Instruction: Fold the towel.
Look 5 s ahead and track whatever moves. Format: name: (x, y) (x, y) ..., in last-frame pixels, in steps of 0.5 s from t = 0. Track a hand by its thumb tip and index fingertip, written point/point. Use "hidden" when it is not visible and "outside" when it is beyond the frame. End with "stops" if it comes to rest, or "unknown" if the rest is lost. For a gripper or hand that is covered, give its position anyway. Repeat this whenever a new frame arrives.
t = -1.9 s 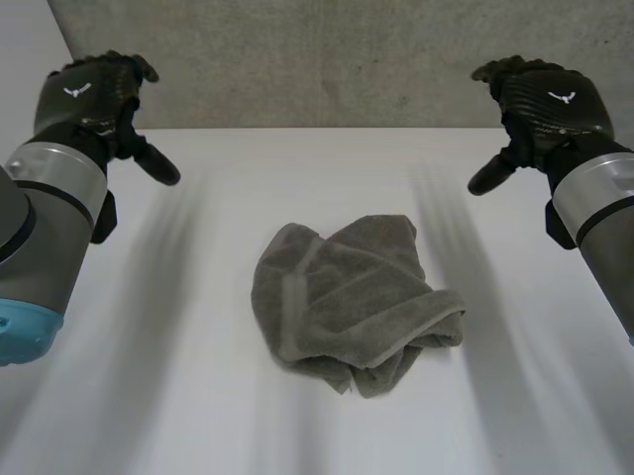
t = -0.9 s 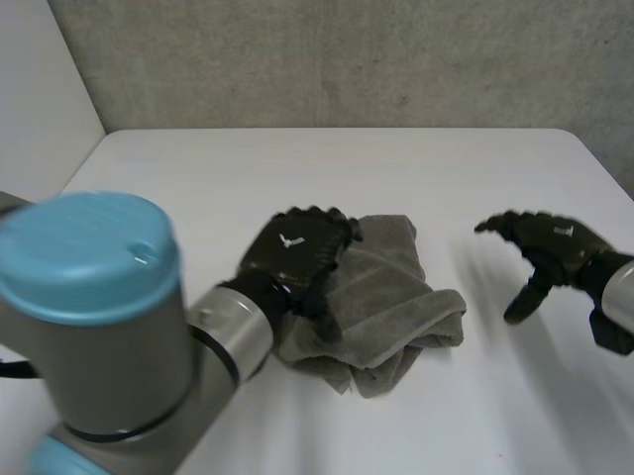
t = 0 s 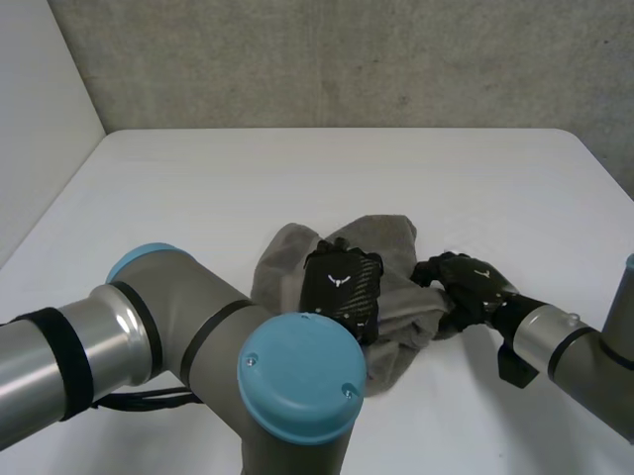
gray towel: (351, 300) (346, 299) (336, 298) (315, 166) (288, 118) (320, 254) (323, 255) (317, 252) (320, 255) (339, 245) (357, 236)
left robot hand: (371, 334)/(377, 275) (307, 316)/(314, 260) (252, 305)/(258, 252) outside (143, 92)/(158, 61) (216, 292)/(238, 256) (198, 280)/(216, 242) (184, 283)/(205, 247) (169, 316)/(170, 273) (155, 276)/(161, 241) (140, 236)/(152, 208)
right robot hand: (441, 325)/(416, 279) (422, 320)/(404, 272) (400, 309)/(388, 267) outside (400, 116)/(370, 80) (404, 302)/(384, 278) (454, 305)/(434, 265) (492, 285)/(473, 247) (531, 254)/(519, 228) (569, 211)/(555, 186) (606, 168)/(592, 144)

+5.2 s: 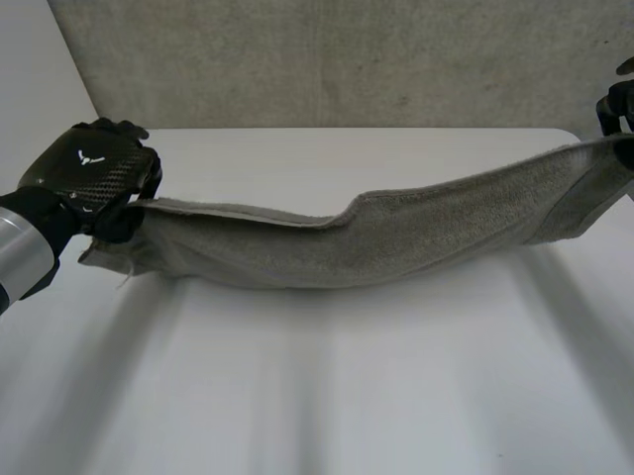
gray towel: (365, 232) (355, 278) (358, 277) (354, 271) (349, 268) (347, 266) (347, 266) (390, 269) (395, 276) (357, 283) (357, 283)
left robot hand: (134, 220)/(149, 195) (168, 244)/(185, 225) (184, 237)/(200, 218) (177, 238)/(193, 203) (166, 243)/(183, 188) (169, 254)/(184, 184) (182, 269)/(192, 188) (182, 271)/(192, 187) (190, 263)/(200, 176) (206, 251)/(217, 162) (245, 268)/(262, 179)
right robot hand: (621, 150)/(606, 127) (538, 213)/(516, 189) (521, 210)/(500, 183) (521, 210)/(498, 168) (522, 216)/(495, 155) (528, 243)/(500, 186) (538, 284)/(511, 246) (566, 215)/(538, 177) (530, 213)/(493, 157) (448, 287)/(396, 209) (474, 322)/(443, 280)

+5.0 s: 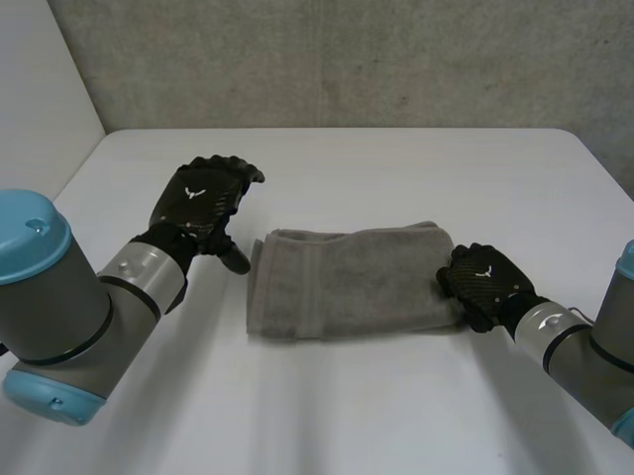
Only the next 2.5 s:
gray towel: (357, 283) (349, 295) (348, 292) (348, 291) (343, 287) (335, 281)
left robot hand: (245, 268)/(262, 179) (216, 247)/(223, 155) (225, 228)/(227, 134) (230, 223)/(230, 130) (228, 233)/(228, 141) (226, 233)/(224, 141)
right robot hand: (474, 322)/(443, 280) (396, 236)/(364, 196) (405, 263)/(366, 193) (383, 281)/(348, 213) (332, 275)/(307, 237) (317, 263)/(288, 225)

